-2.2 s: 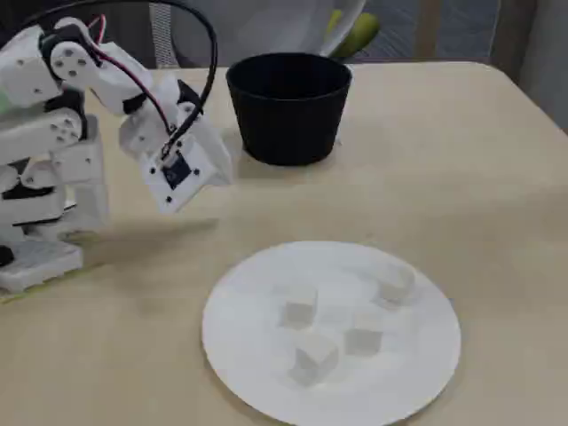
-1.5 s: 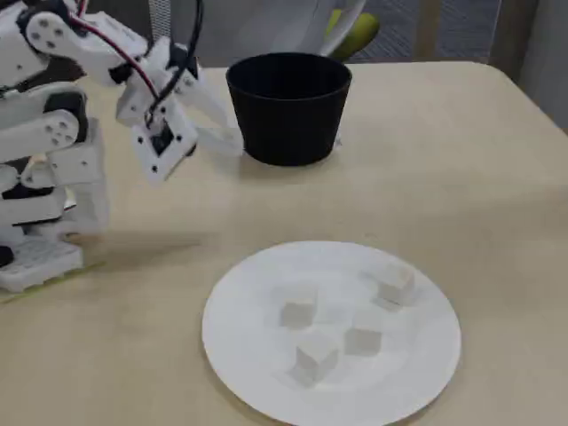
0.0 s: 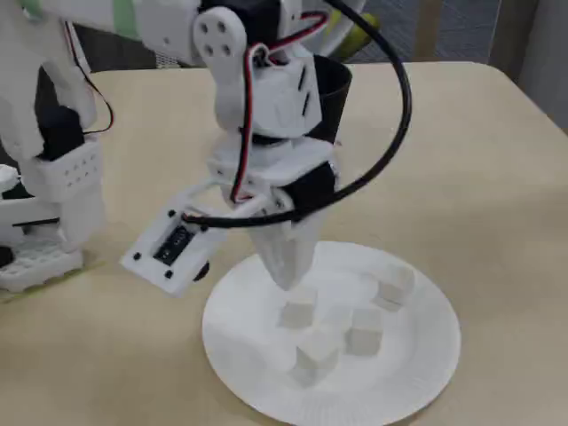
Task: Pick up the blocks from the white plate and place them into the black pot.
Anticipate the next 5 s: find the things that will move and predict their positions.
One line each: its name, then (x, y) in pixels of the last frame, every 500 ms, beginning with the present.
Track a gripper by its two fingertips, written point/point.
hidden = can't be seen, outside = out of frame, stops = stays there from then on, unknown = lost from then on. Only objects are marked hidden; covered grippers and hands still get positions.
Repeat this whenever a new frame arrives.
white cube: (317, 357) (317, 357) (316, 356) (322, 347) (352, 211) (380, 25) hidden hidden hidden hidden hidden
gripper: (287, 287)/(287, 287) (288, 319)/(340, 352) (296, 338)/(356, 373) (306, 351)/(324, 362) (384, 236)/(408, 232) (353, 30)/(364, 15) (311, 43)/(318, 29) (287, 69)/(296, 51) (301, 76)/(302, 74) (348, 163)/(348, 163) (334, 243)/(334, 243)

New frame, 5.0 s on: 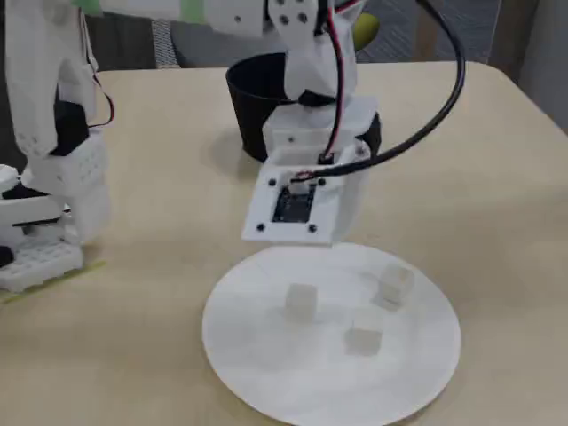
white cube: (396, 284) (396, 284) (396, 284) (396, 284) (381, 278) (398, 218) (424, 144) (348, 7) hidden hidden hidden
gripper: (334, 243)/(334, 243) (353, 248)/(353, 248) (361, 267)/(417, 280) (360, 279)/(420, 295) (360, 271)/(400, 281) (366, 286)/(386, 292) (420, 161)/(443, 153) (339, 19)/(349, 2) (288, 45)/(293, 29) (280, 63)/(297, 7) (330, 91)/(330, 91)

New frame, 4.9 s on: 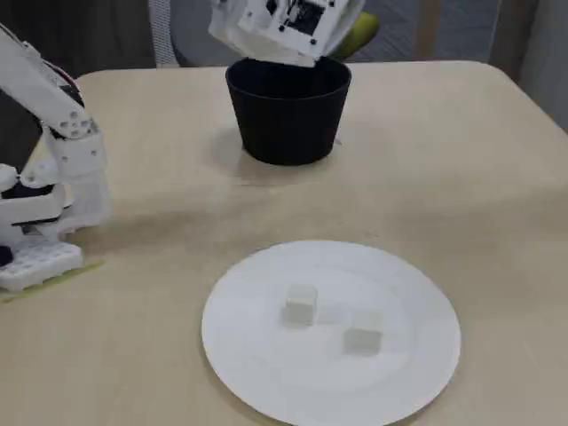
white cube: (365, 332) (365, 332) (365, 332) hidden hidden (424, 143) hidden hidden hidden hidden hidden
gripper: (315, 65)/(315, 65) (326, 231)/(326, 231) (346, 306)/(346, 306) (346, 309)/(424, 317) (329, 330)/(395, 343) (363, 291)/(386, 292) (376, 26)/(392, 11) (300, 53)/(308, 39) (273, 69)/(297, 22) (301, 71)/(302, 69) (279, 225)/(279, 225)

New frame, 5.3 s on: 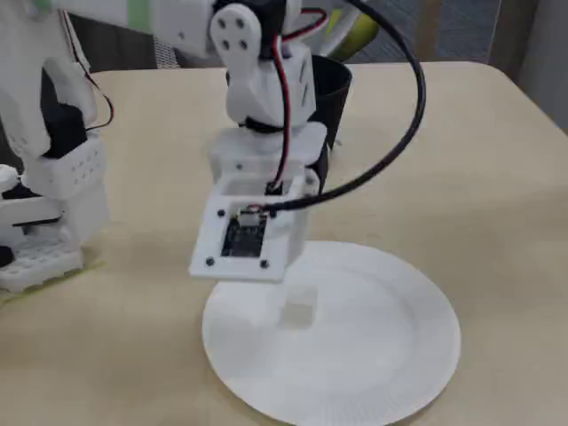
white cube: (301, 304) (301, 304) hidden hidden hidden (383, 228) (370, 103) hidden hidden hidden hidden
gripper: (281, 263)/(282, 263) (258, 283)/(339, 290) (263, 286)/(344, 300) (270, 291)/(343, 308) (269, 307)/(316, 322) (284, 307)/(304, 313) (391, 102)/(408, 89) (301, 39)/(309, 24) (276, 61)/(290, 28) (294, 56)/(297, 49) (266, 121)/(266, 121)

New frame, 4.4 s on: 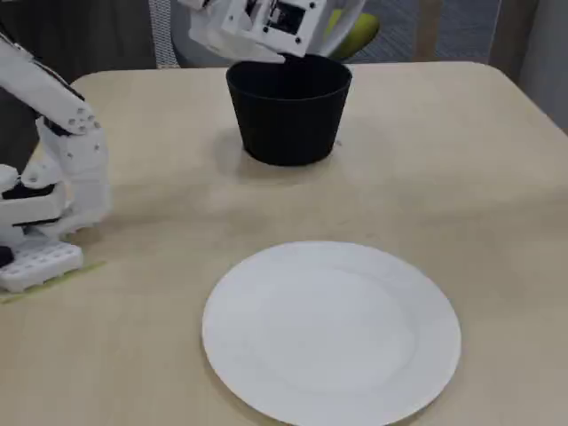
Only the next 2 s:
gripper: (286, 60)/(302, 23) (283, 109)/(283, 109) (232, 164)/(232, 164) (218, 208)/(218, 208) (221, 211)/(224, 209)

